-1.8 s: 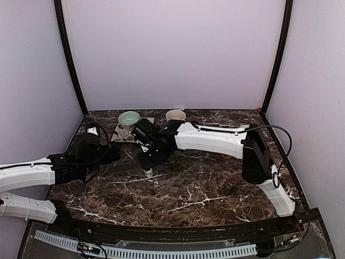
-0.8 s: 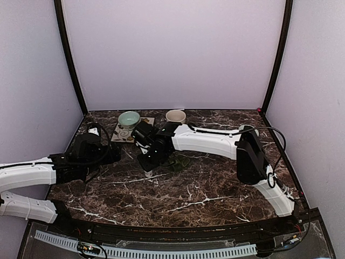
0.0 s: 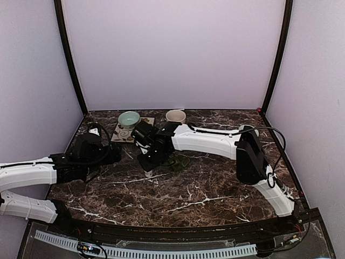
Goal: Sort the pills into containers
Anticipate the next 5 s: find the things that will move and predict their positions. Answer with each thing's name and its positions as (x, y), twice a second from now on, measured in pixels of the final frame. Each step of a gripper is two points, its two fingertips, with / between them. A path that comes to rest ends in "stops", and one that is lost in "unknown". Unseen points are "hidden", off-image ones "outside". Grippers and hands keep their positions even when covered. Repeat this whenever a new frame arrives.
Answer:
white pill bottle: (148, 172) (148, 172) (150, 170) (158, 160) (163, 155) (162, 152) (161, 150) (161, 147) (161, 145) (160, 143) (160, 142)
small white bottle cap: hidden hidden hidden hidden (170, 151) (170, 148) (169, 145) (169, 143) (169, 142) stops
robot's left gripper: (103, 150)/(121, 146) (104, 150)/(121, 146) (105, 151)/(123, 148) (123, 143)/(138, 141) (149, 145)/(155, 145) (159, 150)/(159, 150) (161, 151)/(159, 151) (161, 149)/(159, 149) (161, 148)/(158, 147) (161, 147)/(158, 146) (160, 145)/(158, 145)
robot's right gripper: (145, 168)/(152, 165) (146, 169)/(152, 166) (148, 169)/(153, 166) (159, 154)/(164, 151) (165, 149)/(169, 148) (165, 150)/(169, 148) (165, 146)/(169, 145) (166, 143)/(168, 143) (166, 142)/(169, 142) (166, 140)/(168, 141) (165, 139)/(167, 140)

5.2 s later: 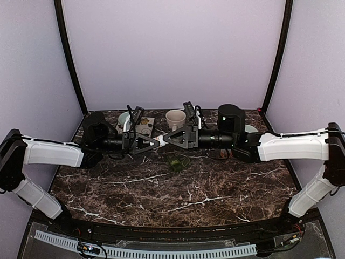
robot's left gripper: (160, 144)/(159, 144) (160, 145)/(158, 145) (158, 150)/(155, 149) (162, 146)/(158, 146) (161, 140)/(160, 142) (155, 137)/(156, 140) (156, 141)/(157, 145) (158, 144)/(159, 149) (158, 142)/(159, 147) stops
robot's right gripper: (165, 138)/(167, 139) (165, 142)/(167, 142) (162, 151)/(165, 145) (162, 165)/(169, 152) (170, 158)/(178, 148) (177, 135)/(182, 138) (169, 137)/(173, 142) (166, 136)/(169, 141) (165, 137)/(168, 141) (165, 138)/(167, 141) (165, 137)/(167, 138)

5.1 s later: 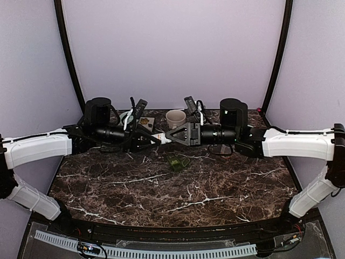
small white bottle cap: (169, 139) (170, 138) (172, 138) (172, 133) (171, 130) (169, 132) (170, 134) (169, 134) (169, 136) (171, 140) (173, 139)
robot's right gripper: (166, 136)/(168, 137) (167, 140)/(170, 136) (164, 146)/(169, 137) (165, 141)/(172, 133) (172, 125)/(179, 128) (169, 129)/(174, 135) (165, 129)/(170, 134) (164, 132)/(167, 134) (164, 137)/(167, 136) (166, 145)/(168, 140) (163, 152)/(170, 140)

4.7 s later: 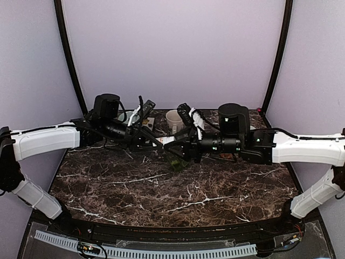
small white bottle cap: (172, 140) (174, 137) (173, 135) (170, 134) (170, 136) (170, 135) (173, 138) (175, 138) (175, 137) (176, 137) (179, 131)
robot's left gripper: (163, 145)/(161, 147) (165, 141)/(164, 145) (162, 138)/(162, 142) (160, 137)/(161, 141) (161, 137)/(162, 142) (161, 137)/(162, 142) (164, 142)/(163, 146) (166, 144)/(165, 146) (167, 142)/(165, 144) stops
robot's right gripper: (164, 148)/(169, 139) (163, 151)/(171, 140) (170, 136)/(179, 135) (170, 134)/(176, 138) (167, 132)/(172, 136) (167, 134)/(170, 136) (171, 142)/(174, 139) (174, 142)/(177, 137) (175, 140)/(178, 135) (174, 140)/(177, 135) (176, 138)/(179, 133)

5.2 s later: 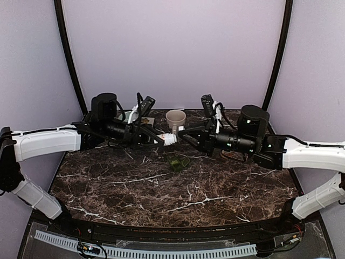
white pill bottle: (167, 139) (166, 142) (166, 147) (168, 153) (170, 159) (170, 163) stops
small white bottle cap: (181, 128) (187, 127) (194, 130) (198, 133) (201, 135) (202, 135) stops
robot's left gripper: (165, 142)/(162, 144) (165, 144)/(162, 146) (165, 149)/(164, 152) (168, 155)/(168, 157) (169, 162)/(170, 164) (169, 163)/(170, 165) stops
robot's right gripper: (179, 134)/(182, 130) (185, 132)/(188, 128) (192, 134)/(196, 131) (196, 136)/(200, 134) (199, 139)/(203, 136) stops

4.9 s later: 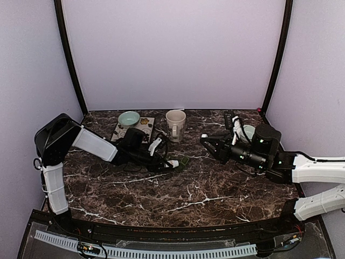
white pill bottle: (170, 164) (170, 164) (170, 163) (171, 162) (172, 161) (171, 157) (169, 146) (165, 142) (161, 141) stops
small white bottle cap: (204, 136) (204, 136) (204, 137) (205, 137) (205, 138) (202, 137) (195, 133) (182, 135) (177, 140) (173, 137) (170, 137)
robot's left gripper: (169, 165)/(171, 167) (168, 165)/(171, 167) (169, 165)/(172, 167) (170, 163)/(173, 166) (170, 163)/(173, 166) (171, 158)/(173, 161) (168, 147)/(168, 149) (164, 143)/(162, 145) (161, 143)/(157, 145) stops
robot's right gripper: (201, 140)/(205, 137) (201, 140)/(205, 137) (201, 140)/(205, 137) (202, 141)/(206, 139) (202, 141)/(206, 139) (201, 143)/(205, 141) (191, 138)/(195, 135) (176, 140)/(179, 136) (174, 146)/(178, 141) (170, 140)/(174, 135) (167, 141)/(171, 136)

